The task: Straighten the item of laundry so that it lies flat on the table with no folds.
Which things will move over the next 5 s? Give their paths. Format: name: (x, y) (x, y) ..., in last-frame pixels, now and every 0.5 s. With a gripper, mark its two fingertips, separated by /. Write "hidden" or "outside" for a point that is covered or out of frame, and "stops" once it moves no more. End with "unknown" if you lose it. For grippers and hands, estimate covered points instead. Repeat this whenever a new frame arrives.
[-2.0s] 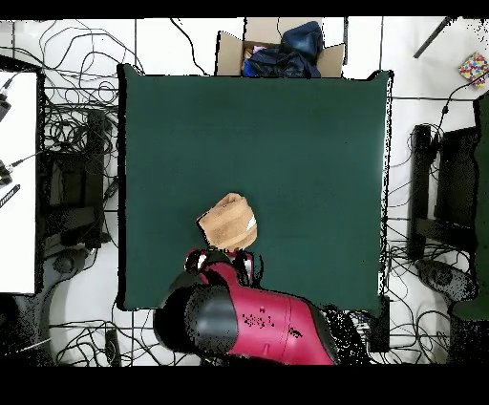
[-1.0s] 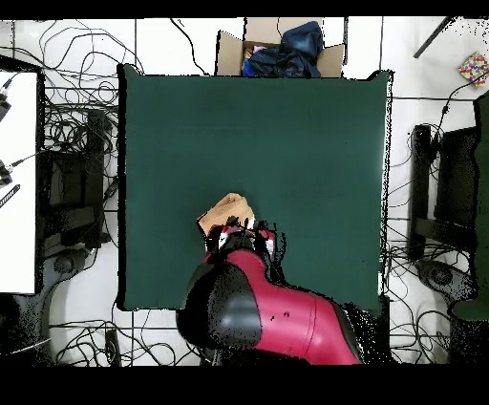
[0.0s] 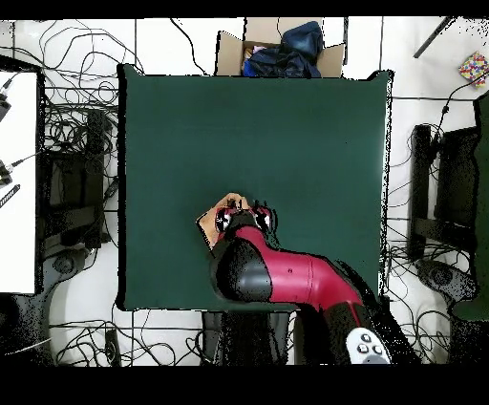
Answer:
gripper: (235, 200)/(251, 200) (229, 198)/(244, 197) (223, 207)/(238, 206) (219, 214)/(233, 213) (216, 217)/(230, 215) (217, 221)/(231, 219) (219, 224)/(232, 223) (222, 223)/(235, 222) (222, 223)/(235, 221) (218, 232)/(231, 230) (220, 247)/(233, 244)

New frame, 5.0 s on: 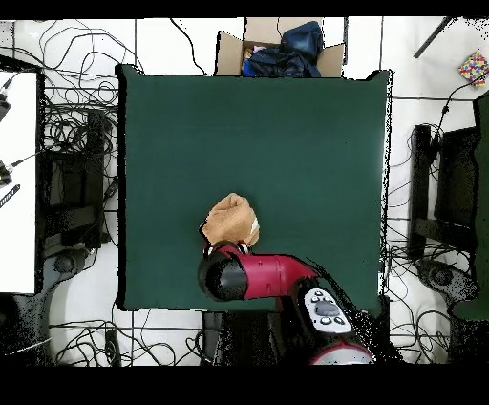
gripper: (220, 247)/(234, 244) (235, 239)/(249, 237) (232, 237)/(246, 235) (220, 233)/(234, 232) (207, 234)/(222, 235) (203, 246)/(218, 250) (222, 231)/(236, 240) (225, 220)/(238, 229) (227, 220)/(239, 229) (228, 222)/(240, 231) (229, 226)/(240, 235)

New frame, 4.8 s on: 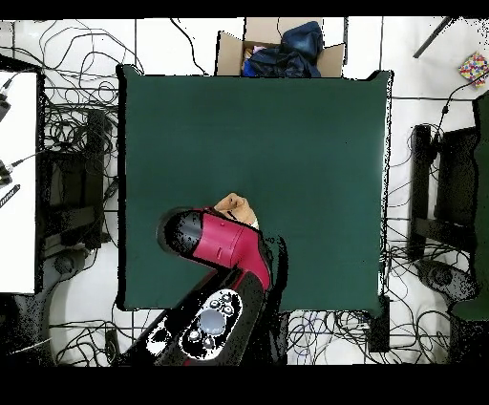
gripper: (229, 224)/(240, 233) (227, 227)/(238, 235) (209, 232)/(219, 241) (201, 235)/(210, 245) (202, 229)/(210, 239) (200, 206)/(209, 216) (194, 194)/(203, 205) (193, 197)/(202, 207) (197, 201)/(206, 212) (200, 201)/(209, 212) (202, 197)/(211, 207)

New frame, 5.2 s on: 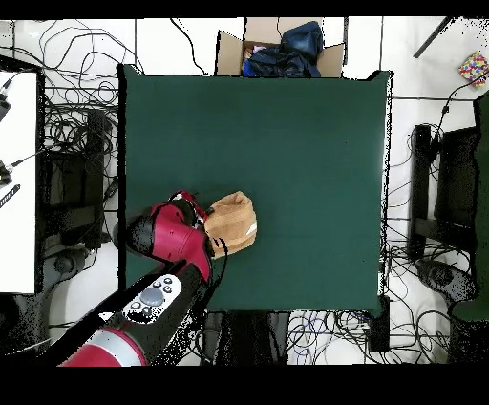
gripper: (202, 197)/(211, 207) (200, 198)/(210, 208) (203, 194)/(212, 204) (203, 192)/(212, 201) (202, 190)/(212, 198) (207, 190)/(217, 198) (218, 195)/(229, 202) (226, 197)/(237, 206) (221, 197)/(231, 205) (211, 202)/(220, 210) (205, 210)/(215, 218)

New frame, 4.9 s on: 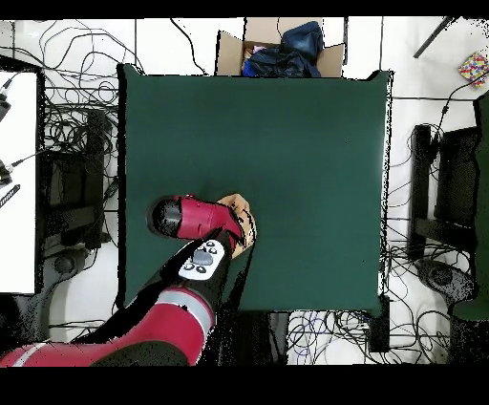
tan towel: (227, 225) (226, 227) (225, 228) (226, 227) (226, 226) (224, 225) (222, 230) (221, 244) (204, 261) (206, 254) (211, 244)
gripper: (206, 208)/(216, 216) (206, 215)/(216, 223) (207, 220)/(217, 228) (212, 226)/(212, 226) (211, 225)/(211, 225) (209, 223)/(209, 223) (208, 229)/(208, 229) (197, 257)/(197, 257) (179, 298)/(179, 298) (175, 293)/(175, 293) (195, 267)/(195, 267)

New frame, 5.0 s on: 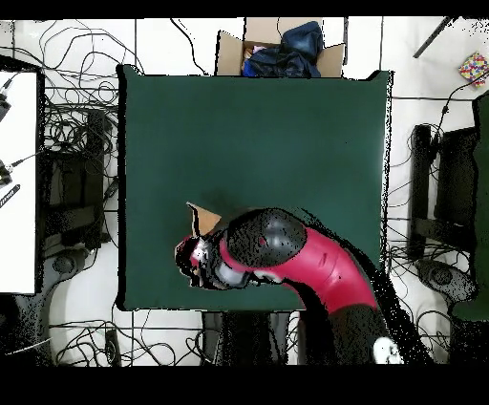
tan towel: (211, 244) (212, 237) (225, 235) (240, 226) (274, 206) (300, 180) (315, 159) (322, 148) stops
gripper: (196, 266)/(196, 266) (236, 251)/(236, 251) (259, 243)/(259, 243) (285, 213)/(285, 213) (324, 183)/(324, 183) (345, 156)/(345, 156) (359, 134)/(359, 134) (373, 108)/(373, 108) (358, 97)/(358, 97) (263, 113)/(263, 113) (241, 115)/(241, 115)

